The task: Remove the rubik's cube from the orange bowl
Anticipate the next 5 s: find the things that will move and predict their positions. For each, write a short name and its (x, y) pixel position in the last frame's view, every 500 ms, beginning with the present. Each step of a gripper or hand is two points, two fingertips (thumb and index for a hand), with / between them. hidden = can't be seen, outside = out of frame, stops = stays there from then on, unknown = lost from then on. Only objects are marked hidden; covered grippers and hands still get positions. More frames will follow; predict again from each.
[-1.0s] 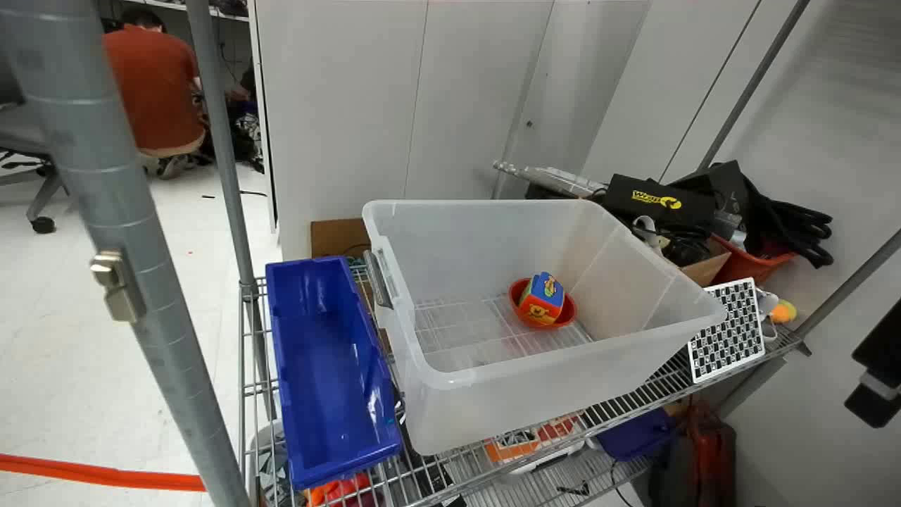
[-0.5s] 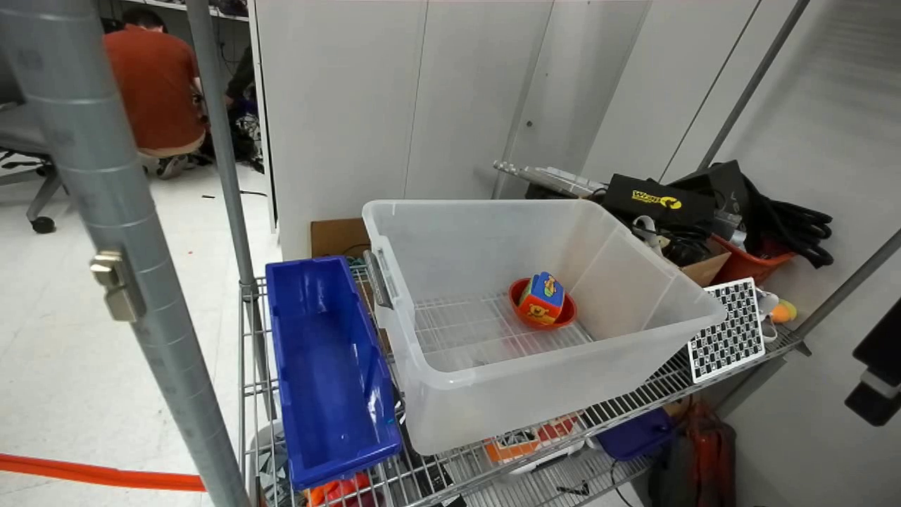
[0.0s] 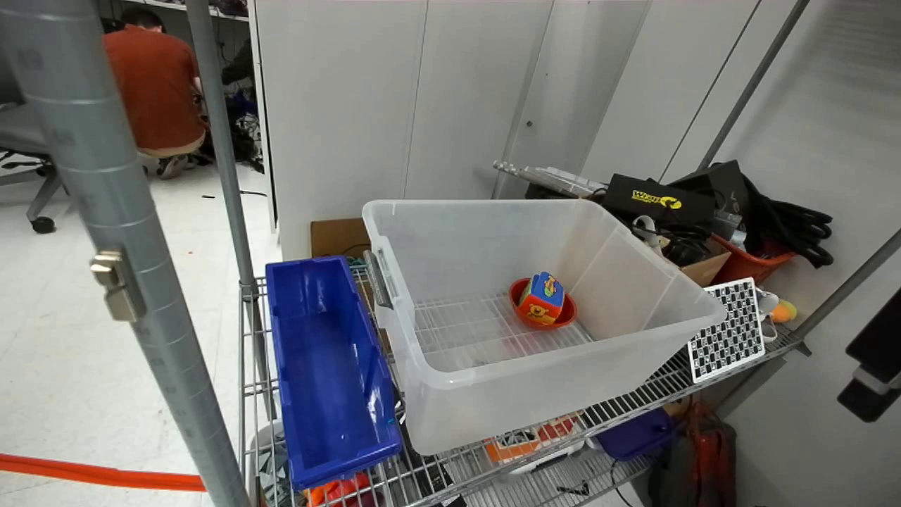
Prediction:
colourful toy cube: (542, 300) (542, 300) (542, 300) (542, 300) (542, 300) (542, 300) (543, 300) (549, 300) (539, 293) (523, 277) (502, 293)
operator's hand: outside outside outside outside (838, 318)/(809, 337) (831, 347)/(804, 367) (827, 373)/(805, 392) (825, 373)/(805, 399) outside outside outside
gripper: outside/(860, 409) (771, 311)/(705, 306) (653, 275)/(600, 264) (597, 257)/(553, 242) (578, 268)/(539, 251) (584, 289)/(546, 273) (580, 303)/(542, 291) (572, 306)/(551, 300) (562, 300)/(560, 299) (549, 268)/(547, 267) (518, 268)/(517, 268)

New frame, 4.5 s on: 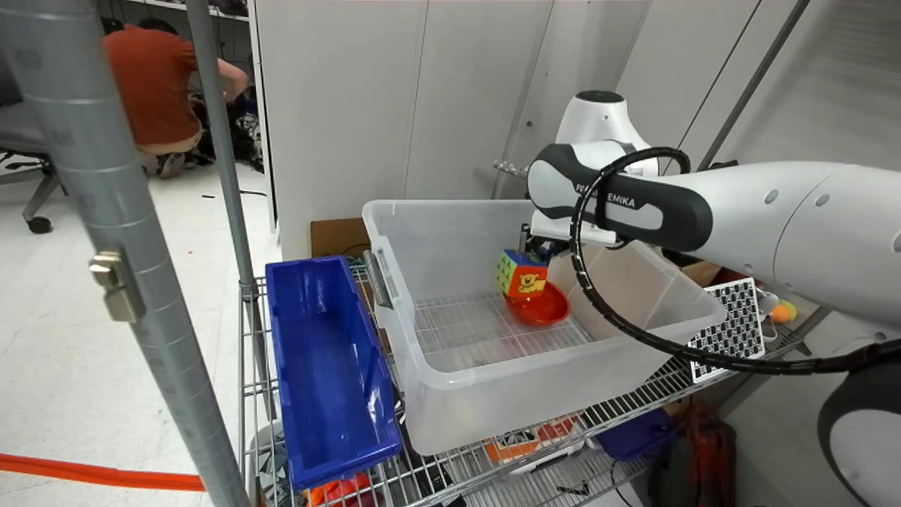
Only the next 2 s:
colourful toy cube: (522, 276) (501, 294) (479, 313) (468, 315) (458, 319)
gripper: (547, 265)/(546, 264) (516, 271)/(515, 271) (499, 306)/(498, 306) (498, 302)/(487, 302) (506, 296)/(473, 295)

